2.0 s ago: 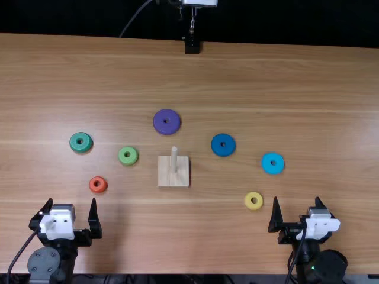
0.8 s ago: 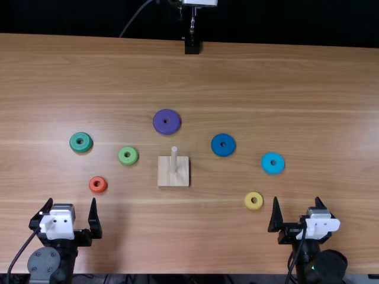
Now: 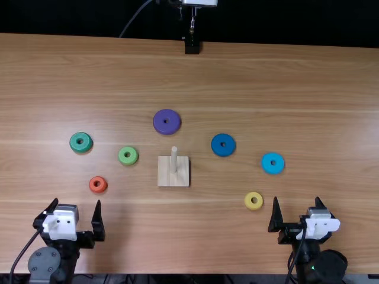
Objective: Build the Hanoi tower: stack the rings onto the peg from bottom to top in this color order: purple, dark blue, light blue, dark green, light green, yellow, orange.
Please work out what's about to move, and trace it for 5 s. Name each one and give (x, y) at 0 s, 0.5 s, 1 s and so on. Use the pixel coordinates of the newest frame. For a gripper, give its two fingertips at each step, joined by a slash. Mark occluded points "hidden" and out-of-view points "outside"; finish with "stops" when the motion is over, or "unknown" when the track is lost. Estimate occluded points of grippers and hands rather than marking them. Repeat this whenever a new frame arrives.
robot's left gripper: (60, 199)/(99, 201) (60, 198)/(101, 202) (50, 176)/(94, 179) (58, 163)/(100, 163) (96, 130)/(133, 136) (132, 116)/(164, 128) (145, 114)/(175, 128) (149, 117)/(178, 131) (153, 116)/(181, 129) stops

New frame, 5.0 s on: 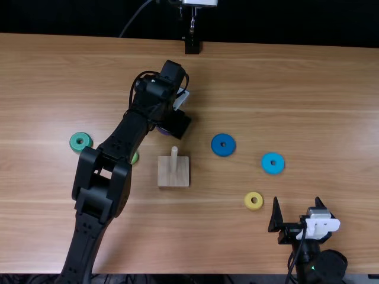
purple ring: (168, 122) (159, 120) (150, 117) (141, 104) (125, 148) hidden (159, 147) (168, 144) (172, 146) (172, 149) (171, 153)
robot's left gripper: (153, 118)/(180, 131) (155, 119)/(178, 130) (144, 126)/(169, 137) (126, 103)/(156, 110) (108, 150)/(142, 154) (123, 145)/(158, 151) (143, 147)/(177, 154) (153, 143)/(186, 151) (157, 145)/(191, 154) (157, 147)/(190, 156) (155, 152)/(187, 161)

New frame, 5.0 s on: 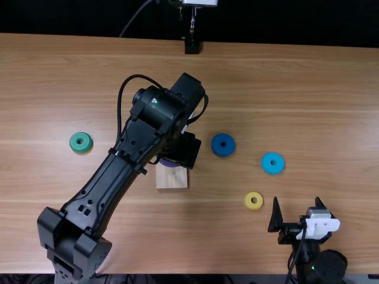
purple ring: (171, 153) (171, 164) (171, 172) stops
robot's left gripper: (155, 152)/(187, 161) (153, 151)/(189, 161) (152, 96)/(191, 102) (73, 124)/(115, 119) (49, 163)/(93, 163) (58, 193)/(98, 194) (56, 196)/(96, 197) stops

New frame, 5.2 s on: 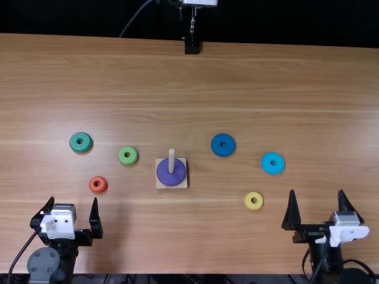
dark blue ring: (223, 145) (223, 145) (223, 145) (223, 145) (223, 145) (223, 145) (223, 145) (226, 146) (229, 144) (221, 146) (208, 151)
robot's right gripper: (292, 189)/(338, 188) (253, 175)/(293, 168) (215, 162)/(251, 156) (203, 146)/(237, 143) (208, 140)/(241, 139) (208, 144)/(240, 144) (208, 140)/(240, 139) (211, 147)/(243, 146) (216, 146)/(239, 146) (215, 149)/(241, 145) (197, 160)/(223, 149)

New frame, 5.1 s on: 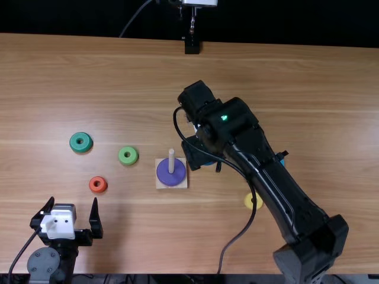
purple ring: (171, 172) (171, 172) (171, 172) (171, 172) (171, 172) (171, 172) (171, 172) (173, 171) (179, 170) (182, 170) (182, 170)
dark blue ring: (207, 152) hidden hidden hidden hidden hidden hidden (174, 169) (179, 168) (183, 167) (183, 167)
wooden peg with square base: (172, 172) (172, 172) (172, 172) (172, 172) (172, 172) (172, 172) (172, 172) (174, 171) (179, 170) (183, 169) (183, 169)
robot's right gripper: (193, 158)/(219, 147) (174, 157)/(201, 143) (168, 158)/(195, 143) (161, 156)/(187, 141) (157, 157)/(183, 142) (156, 159)/(181, 144) (157, 163)/(186, 146) (153, 161)/(186, 142) (178, 150)/(214, 136) (201, 141)/(240, 131) (207, 144)/(246, 135)

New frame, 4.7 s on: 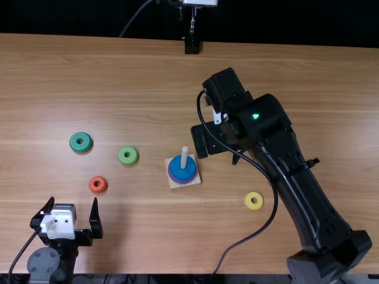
light blue ring: hidden (272, 163) (272, 163) (272, 163) (272, 163) (272, 163) (272, 163) (272, 163) (273, 163) (273, 162) (264, 162)
robot's right gripper: (199, 143)/(237, 132) (221, 142)/(260, 136) (242, 161)/(280, 159) (251, 149)/(287, 152) (261, 140)/(295, 145) (258, 162)/(292, 164) (257, 160)/(290, 162) (256, 161)/(289, 163) (258, 161)/(285, 162) (260, 161)/(283, 162) (253, 163)/(277, 162)

